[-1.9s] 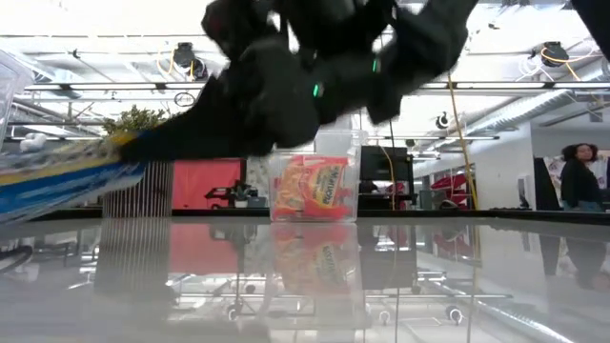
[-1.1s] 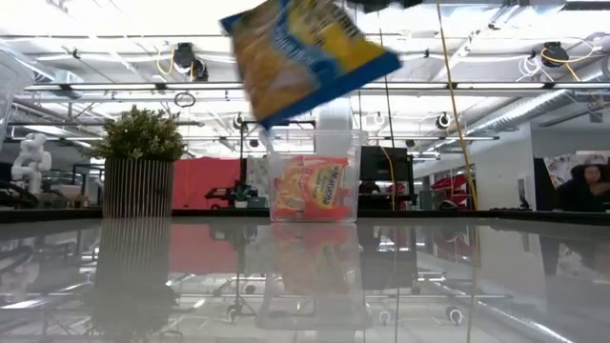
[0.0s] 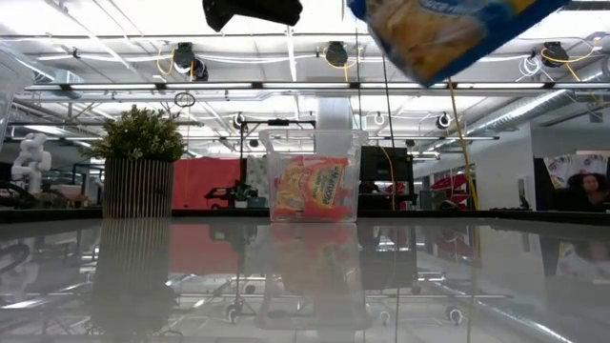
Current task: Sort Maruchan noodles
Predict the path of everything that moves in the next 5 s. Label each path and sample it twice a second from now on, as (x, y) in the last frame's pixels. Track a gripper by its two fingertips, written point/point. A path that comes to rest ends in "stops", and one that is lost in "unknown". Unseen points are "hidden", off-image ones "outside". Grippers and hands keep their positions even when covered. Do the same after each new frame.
blue and yellow snack bag: (450, 11) (509, 6) (556, 2) hidden hidden hidden hidden hidden hidden hidden hidden
robot's left gripper: (299, 20)/(301, 14) (275, 48)/(276, 43) (272, 45)/(272, 39) (271, 43)/(271, 37) (271, 43)/(271, 37) (279, 34)/(279, 27) (280, 32)/(280, 26) outside outside outside outside

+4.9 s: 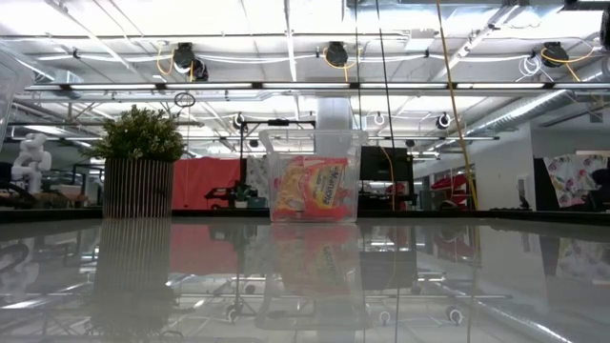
robot's left gripper: outside (269, 31)/(268, 27) (223, 57)/(221, 54) (196, 66)/(193, 62) (188, 81)/(185, 78) (179, 99)/(177, 96) (173, 95)/(170, 92) (171, 94)/(168, 91) (171, 93)/(168, 90) stops
robot's right gripper: outside (523, 7)/(523, 7) (521, 24)/(521, 24) (517, 45)/(517, 45) (504, 66)/(504, 66) (507, 67)/(507, 67) (509, 61)/(509, 61) (508, 62)/(508, 62) (500, 50)/(500, 50) (499, 62)/(499, 62) (483, 90)/(483, 90)

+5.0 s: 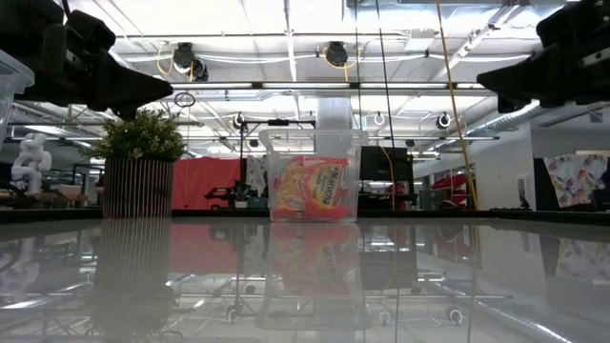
robot's left gripper: (171, 89)/(169, 86) (171, 90)/(169, 88) (158, 89)/(155, 86) (149, 89)/(145, 86) stops

